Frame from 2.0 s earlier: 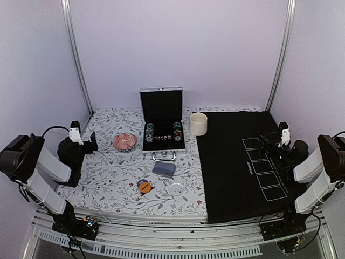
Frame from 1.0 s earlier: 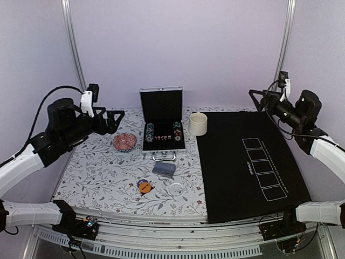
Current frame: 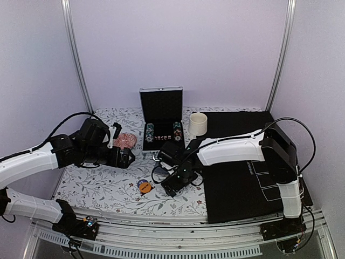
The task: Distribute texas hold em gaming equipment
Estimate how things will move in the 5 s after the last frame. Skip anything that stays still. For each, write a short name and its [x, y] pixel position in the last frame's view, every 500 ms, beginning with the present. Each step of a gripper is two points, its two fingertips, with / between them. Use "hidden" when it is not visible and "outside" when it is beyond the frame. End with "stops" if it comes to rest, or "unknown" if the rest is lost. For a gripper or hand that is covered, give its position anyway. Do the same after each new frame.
clear round dealer button: [176, 189] [203, 170] [230, 151] [252, 142] [267, 148] [274, 151] [274, 151] [274, 151] hidden hidden hidden
left gripper: [134, 159]/[129, 152] [134, 159]/[129, 152] [133, 159]/[129, 152] [133, 159]/[129, 152] [133, 160]/[129, 154] [135, 163]/[131, 156] [143, 189]/[147, 182] [145, 188]/[149, 182] [138, 189]/[142, 184] [133, 190]/[136, 186] [136, 192]/[140, 188]
right gripper: [170, 195]/[177, 193] [198, 173]/[205, 172] [226, 151]/[232, 151] [249, 140]/[255, 140] [263, 147]/[269, 147] [268, 148]/[279, 151] [244, 139]/[252, 138] [227, 145]/[233, 147] [187, 164]/[192, 166] [154, 178]/[158, 180] [146, 179]/[149, 181]

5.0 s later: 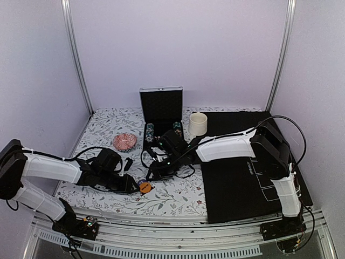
orange big blind button: [145, 187] [146, 187] [148, 188] [150, 189] [166, 175] [197, 144] [210, 152] [213, 155] stops
left gripper: [136, 192]/[140, 188] [140, 193]/[143, 189] [143, 193]/[146, 190] [145, 194]/[147, 190] [144, 190]/[148, 186] [145, 184]/[149, 180] [149, 182]/[154, 178] [150, 184]/[156, 179] [149, 184]/[155, 180] [148, 185]/[153, 181] [151, 187]/[157, 182]
right gripper: [146, 179]/[149, 181] [147, 183]/[149, 186] [147, 185]/[150, 188] [149, 187]/[151, 189] [165, 174]/[167, 176] [197, 143]/[199, 145] [210, 150]/[212, 153] [213, 154]/[215, 157] stops

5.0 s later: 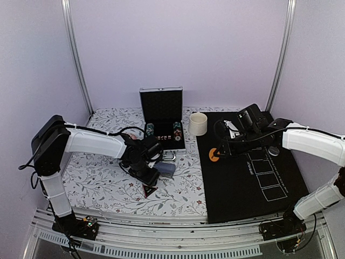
orange big blind button: [214, 155] [214, 155] [214, 154] [222, 154] [231, 155] [240, 155] [231, 148] [225, 143] stops
left gripper: [151, 187]/[157, 182] [153, 187]/[158, 182] [152, 186]/[157, 182] [149, 186]/[154, 181] [145, 185]/[151, 180] [142, 185]/[148, 179] [141, 185]/[147, 180] [141, 186]/[147, 180] [142, 187]/[148, 182] [145, 187]/[151, 182] [147, 184]/[152, 180]
right gripper: [213, 153]/[216, 156] [214, 153]/[216, 156] [214, 153]/[217, 156] [221, 153]/[224, 156] [231, 153]/[233, 156] [240, 153]/[242, 156] [231, 147]/[233, 149] [225, 141]/[228, 144] [226, 138]/[231, 143] [233, 131]/[238, 135] [232, 133]/[238, 137]

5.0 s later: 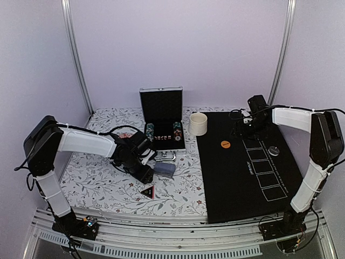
purple small blind button: hidden hidden hidden hidden [139, 183] hidden hidden hidden [135, 187] hidden [204, 222]
left gripper: [147, 184]/[153, 180] [145, 182]/[151, 178] [142, 183]/[148, 179] [138, 186]/[144, 181] [138, 188]/[144, 183] [140, 190]/[146, 185] [140, 189]/[146, 185] [139, 190]/[145, 187] [136, 191]/[142, 188] [142, 195]/[148, 192] [147, 197]/[153, 195]
right gripper: [232, 133]/[238, 137] [233, 133]/[238, 137] [233, 132]/[238, 136] [233, 131]/[238, 135] [234, 132]/[239, 136] [234, 134]/[240, 137] [234, 136]/[240, 140] [236, 134]/[241, 138] [237, 133]/[242, 137] [235, 137]/[240, 140] [210, 147]/[215, 150]

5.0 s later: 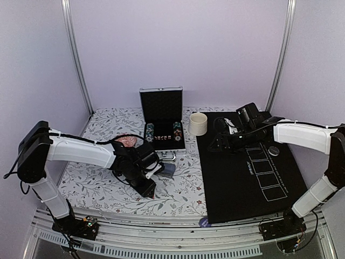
purple small blind button: [204, 222] [224, 224] [224, 224] [224, 224] [224, 224] [224, 224] [224, 224] [223, 224] [224, 223] [222, 222] [206, 226]
left gripper: [148, 197]/[154, 195] [149, 197]/[155, 194] [150, 196]/[155, 191] [150, 196]/[156, 191] [149, 196]/[155, 190] [148, 195]/[154, 189] stops
right gripper: [208, 148]/[212, 151] [204, 163]/[209, 166] [214, 200]/[221, 201] [221, 222]/[228, 222] [222, 224]/[229, 224] [221, 224]/[228, 224] [218, 223]/[226, 223] [218, 223]/[225, 222] [218, 223]/[225, 222] [217, 222]/[223, 221] [202, 226]/[208, 225]

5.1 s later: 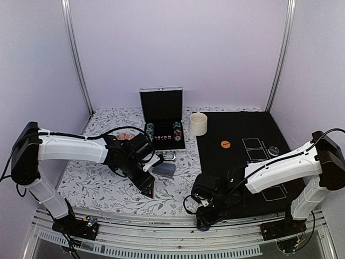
purple small blind button: [204, 227] [195, 213] [204, 185] [225, 171] [242, 161] [247, 159] [248, 163] [248, 170] [245, 178] [242, 181] [241, 185]
left gripper: [147, 194]/[154, 187] [147, 195]/[153, 188] [147, 196]/[153, 190] [148, 197]/[154, 191] [148, 198]/[154, 192] [149, 200]/[156, 194] [150, 202]/[158, 197] stops
right gripper: [199, 227]/[205, 226] [191, 213]/[196, 212] [199, 184]/[205, 184] [221, 170]/[227, 170] [239, 159]/[244, 160] [243, 157]/[249, 158] [244, 161]/[250, 162] [244, 168]/[250, 168] [240, 176]/[246, 176] [238, 179]/[245, 179] [236, 182]/[244, 182]

